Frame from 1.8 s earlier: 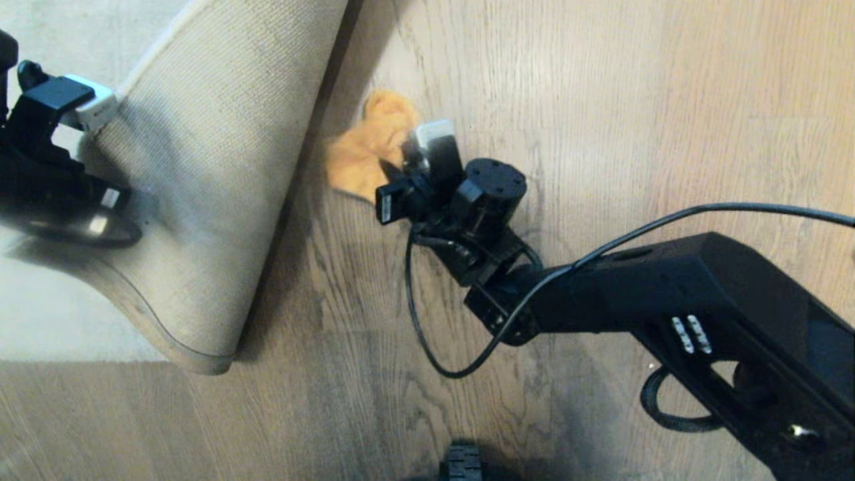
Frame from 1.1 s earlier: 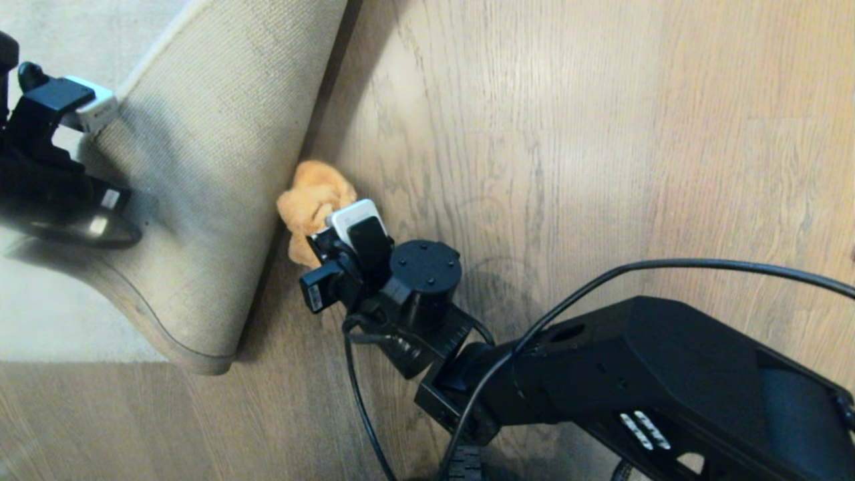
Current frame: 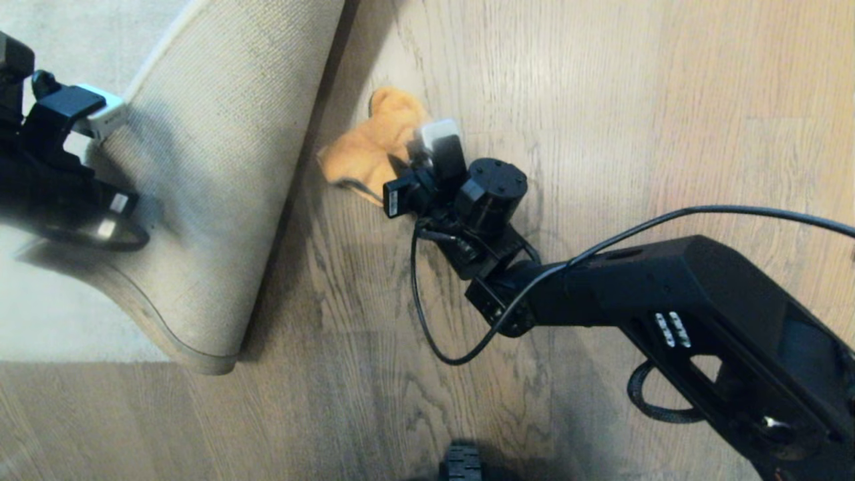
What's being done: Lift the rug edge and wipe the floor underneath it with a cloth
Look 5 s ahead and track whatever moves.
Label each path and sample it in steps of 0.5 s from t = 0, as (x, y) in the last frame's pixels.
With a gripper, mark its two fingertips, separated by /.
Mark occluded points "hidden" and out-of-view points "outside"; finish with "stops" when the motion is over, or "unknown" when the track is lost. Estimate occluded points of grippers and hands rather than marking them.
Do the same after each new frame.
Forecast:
orange cloth: (378, 148) (417, 102) (392, 123) (316, 223) (293, 269) (344, 220) (393, 135) (423, 101) (325, 180) (305, 238) (340, 197)
robot's right gripper: (401, 147)/(406, 146) (443, 101)/(448, 100) (400, 124)/(406, 122) (303, 242)/(310, 239) (285, 291)/(291, 288) (343, 227)/(348, 225) (409, 135)/(414, 134) (441, 99)/(447, 98) (316, 193)/(323, 191) (269, 281)/(276, 277) (359, 203)/(364, 201)

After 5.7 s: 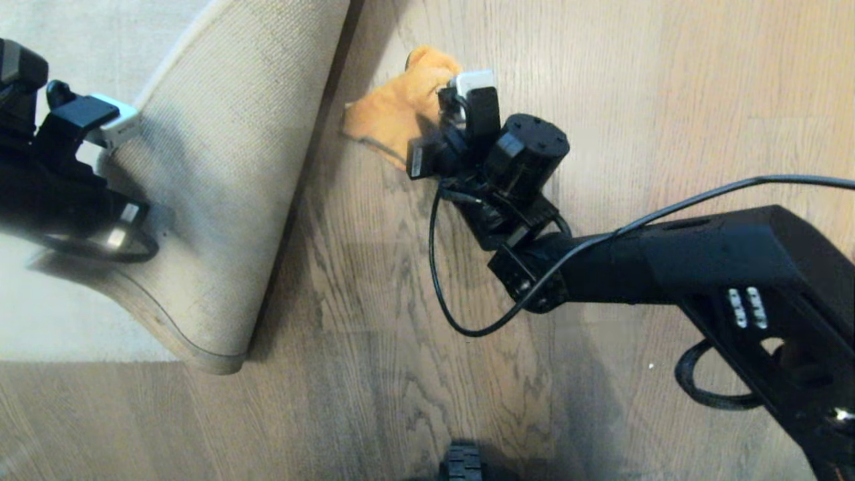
orange cloth: (406, 108) (399, 108) (419, 143) (512, 140) (665, 180) (796, 288) (824, 397) (813, 451) (810, 460) stops
robot's left gripper: (140, 234)/(148, 236) (139, 233)/(147, 235) (140, 233)/(148, 236) (148, 233)/(156, 236) (155, 238)/(163, 240) (159, 238)/(167, 240) (158, 240)/(166, 243) stops
robot's right gripper: (422, 107)/(428, 106) (401, 109)/(408, 108) (410, 158)/(416, 156) (520, 133)/(526, 131) (678, 178)/(685, 177) outside outside outside outside outside outside

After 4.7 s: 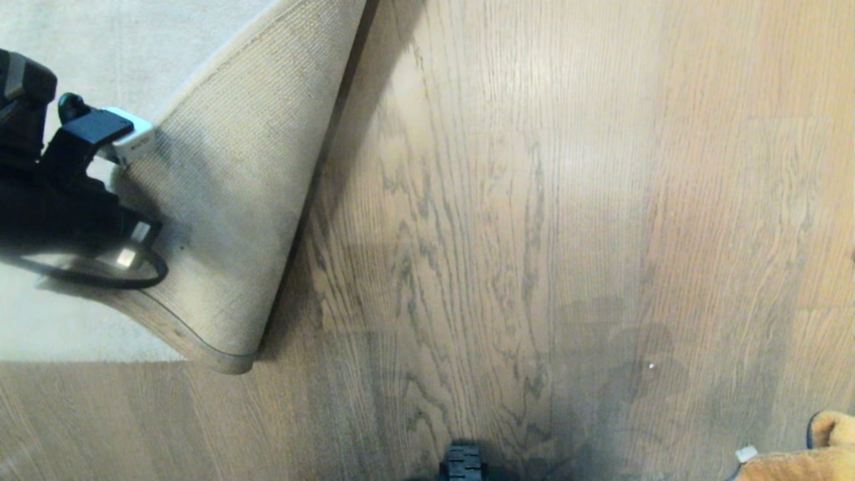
light grey rug: (159, 168) (160, 168) (163, 168) (167, 166) (176, 163) (184, 161) (187, 160) (229, 180) stops
robot's left gripper: (155, 246)/(163, 249) (154, 244)/(162, 247) (164, 232)/(172, 235) (166, 228)/(174, 231) (171, 223)/(201, 231) (147, 212)/(215, 229) (115, 171)/(207, 184) (95, 146)/(198, 159) (144, 219)/(238, 237) (184, 258)/(230, 268) (261, 300)/(263, 300)

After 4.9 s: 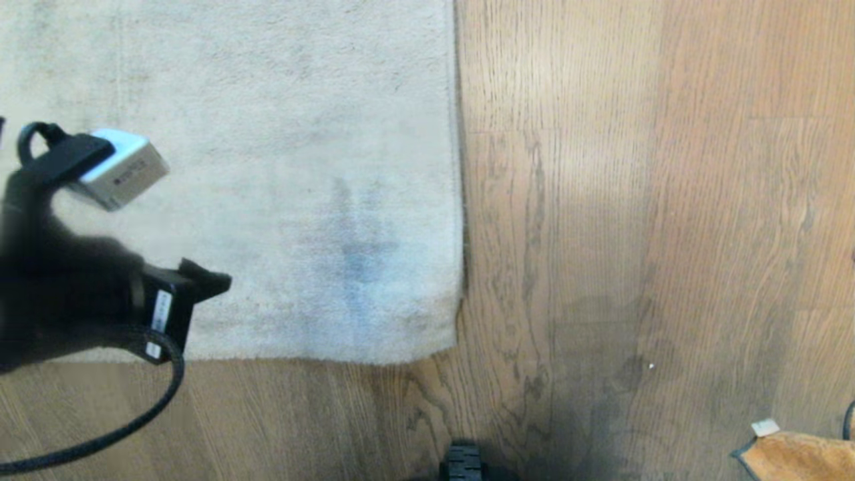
robot's left gripper: (248, 291)/(250, 291) (340, 334)/(342, 335) (370, 358)/(371, 359) (404, 344)/(405, 344) (414, 344)/(416, 345) (416, 340)/(417, 341) (386, 311)/(388, 312) (271, 314)/(273, 315) (102, 360)/(104, 360) (69, 449)/(72, 450) outside

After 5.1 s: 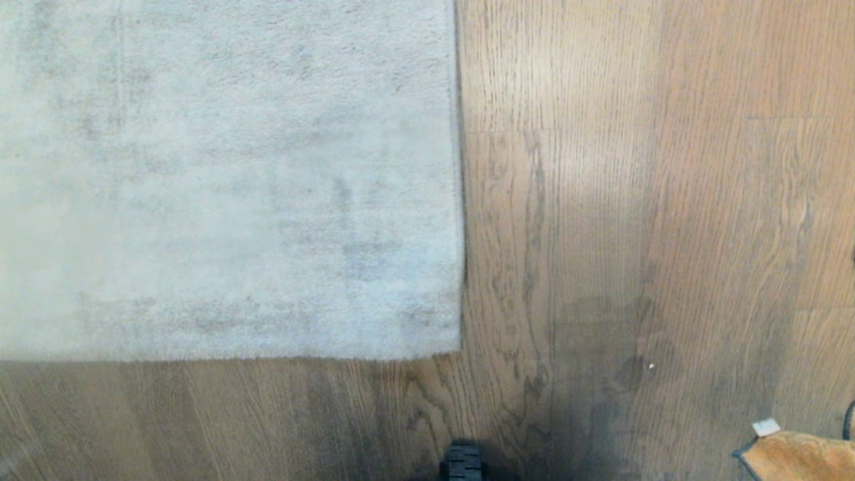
light grey rug: (230, 179) (230, 179) (230, 179) (230, 179) (230, 179) (230, 179) (225, 179) (204, 179) (171, 180) (159, 179) (159, 179)

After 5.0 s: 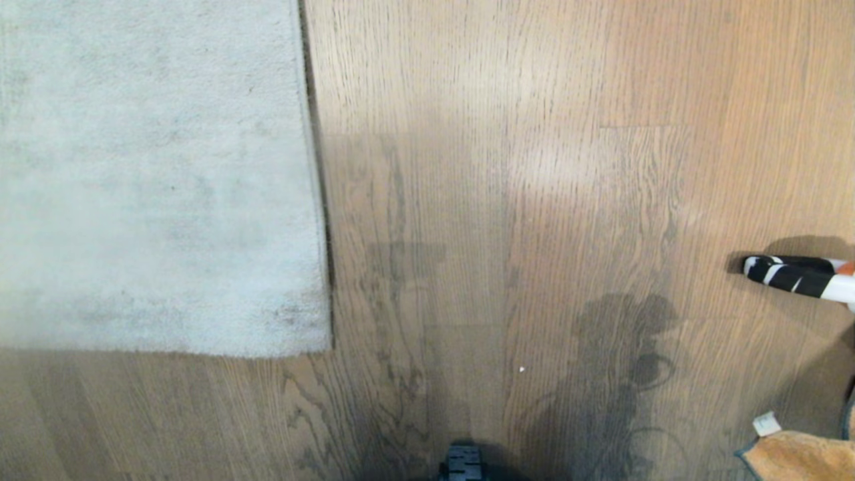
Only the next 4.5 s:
orange cloth: (806, 454) (806, 454) (806, 455) (806, 457) (804, 411) (761, 291) (740, 199) (740, 160) (735, 151) (736, 148)
robot's right gripper: outside outside outside outside outside (786, 286)/(792, 285) (759, 192)/(765, 192) (765, 145)/(772, 145) (751, 144)/(772, 144) (743, 141)/(799, 142)

